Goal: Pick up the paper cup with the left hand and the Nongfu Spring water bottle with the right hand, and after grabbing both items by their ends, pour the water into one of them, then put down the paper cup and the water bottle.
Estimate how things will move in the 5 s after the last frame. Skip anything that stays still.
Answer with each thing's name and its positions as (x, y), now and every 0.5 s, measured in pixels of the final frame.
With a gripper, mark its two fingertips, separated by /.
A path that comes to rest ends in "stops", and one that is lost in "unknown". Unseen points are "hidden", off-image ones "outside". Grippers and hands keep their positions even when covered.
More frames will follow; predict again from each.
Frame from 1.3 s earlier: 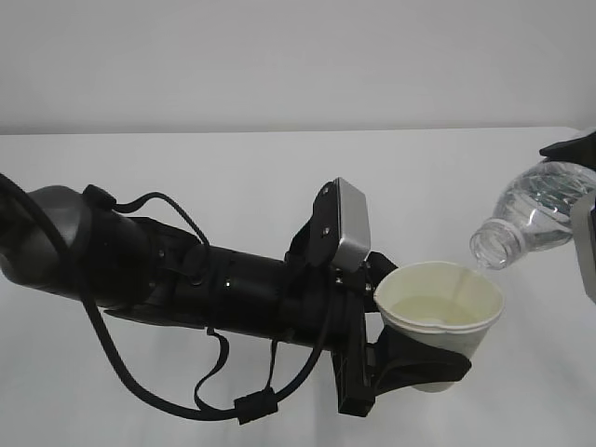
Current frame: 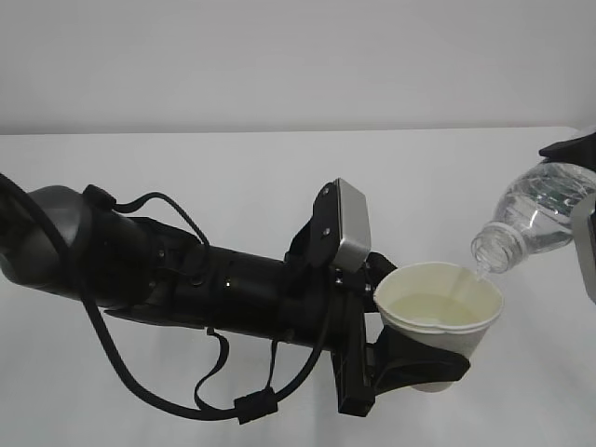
clear water bottle with green label: (560, 197) (560, 197) (560, 197) (560, 197) (559, 198) (557, 199) (555, 200) (553, 196) (549, 189) (547, 179) (550, 160)
robot's right gripper: (555, 199)/(543, 155) (555, 199)/(543, 155) (555, 199)/(543, 155) (555, 199)/(543, 155) (555, 199)/(543, 155) (555, 199)/(543, 155) (547, 203)/(535, 158) (543, 205)/(537, 158) (537, 206)/(540, 158) (536, 205)/(541, 156) (530, 192)/(546, 145)

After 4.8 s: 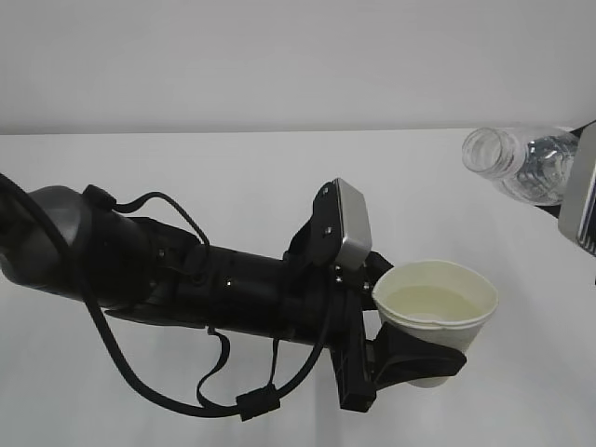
white paper cup: (434, 320) (434, 320) (434, 320) (434, 320) (434, 320) (433, 314) (431, 308) (429, 308) (429, 306) stops
clear water bottle with green label: (548, 170) (554, 139) (562, 112) (567, 99) (562, 93) (545, 94) (528, 97) (527, 97) (525, 114) (511, 148) (504, 188)
robot's left gripper: (447, 313)/(465, 362) (447, 313)/(465, 362) (447, 313)/(465, 362) (447, 313)/(465, 362) (447, 313)/(465, 362) (446, 307)/(465, 355) (441, 302)/(461, 347) (440, 301)/(461, 346) (441, 300)/(462, 345) stops
robot's right gripper: (532, 197)/(543, 149) (530, 181)/(554, 138) (522, 158)/(556, 124) (520, 132)/(559, 108) (511, 127)/(551, 111) (487, 123)/(525, 112) (474, 116)/(510, 109) (477, 123)/(514, 116) (478, 138)/(514, 133) (467, 175)/(501, 171) (466, 210)/(499, 208)

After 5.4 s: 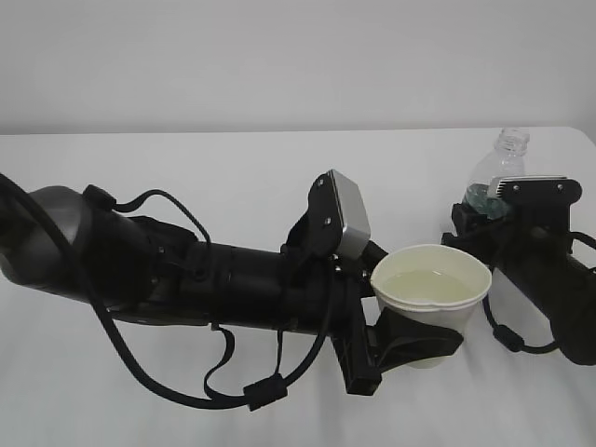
white paper cup: (429, 303) (429, 303) (429, 303) (429, 303) (429, 299) (427, 279) (416, 252) (384, 239) (349, 226) (278, 206) (244, 191)
robot's left gripper: (441, 296)/(461, 341) (441, 296)/(461, 341) (441, 296)/(461, 341) (441, 296)/(462, 341) (441, 293)/(462, 338) (438, 271)/(463, 310) (425, 243)/(453, 278) (395, 221)/(422, 251) (358, 217)/(381, 244) (285, 197)/(307, 217) (243, 194)/(266, 211)
robot's right gripper: (456, 215)/(487, 213) (448, 213)/(487, 210) (450, 222)/(493, 217) (474, 220)/(521, 215) (506, 223)/(558, 216) (496, 234)/(547, 223) stops

